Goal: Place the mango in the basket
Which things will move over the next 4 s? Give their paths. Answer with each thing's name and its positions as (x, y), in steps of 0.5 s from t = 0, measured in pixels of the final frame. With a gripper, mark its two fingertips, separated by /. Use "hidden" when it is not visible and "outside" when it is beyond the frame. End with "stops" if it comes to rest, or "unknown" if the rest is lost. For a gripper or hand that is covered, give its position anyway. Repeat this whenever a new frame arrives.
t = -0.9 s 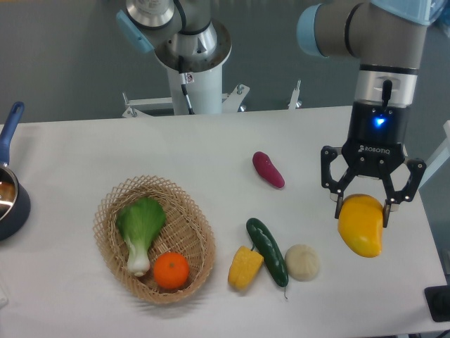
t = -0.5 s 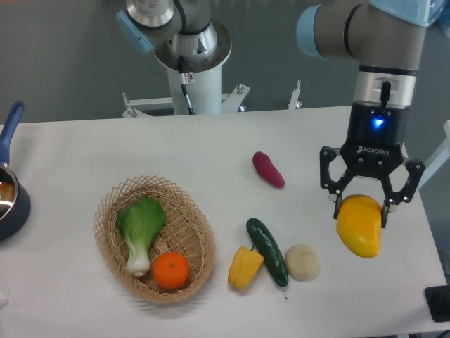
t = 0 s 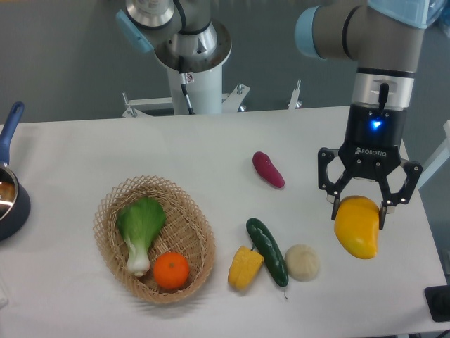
yellow mango: (357, 227) (343, 230) (276, 235) (206, 227) (164, 232) (146, 226) (138, 221) (162, 233) (168, 235)
gripper: (375, 225)/(349, 221) (365, 228)/(339, 223) (297, 235)/(278, 227) (224, 226)/(210, 216) (187, 236)/(177, 224) (165, 236)/(157, 222) (162, 225)/(156, 212) (168, 234)/(154, 202) (190, 228)/(171, 198)

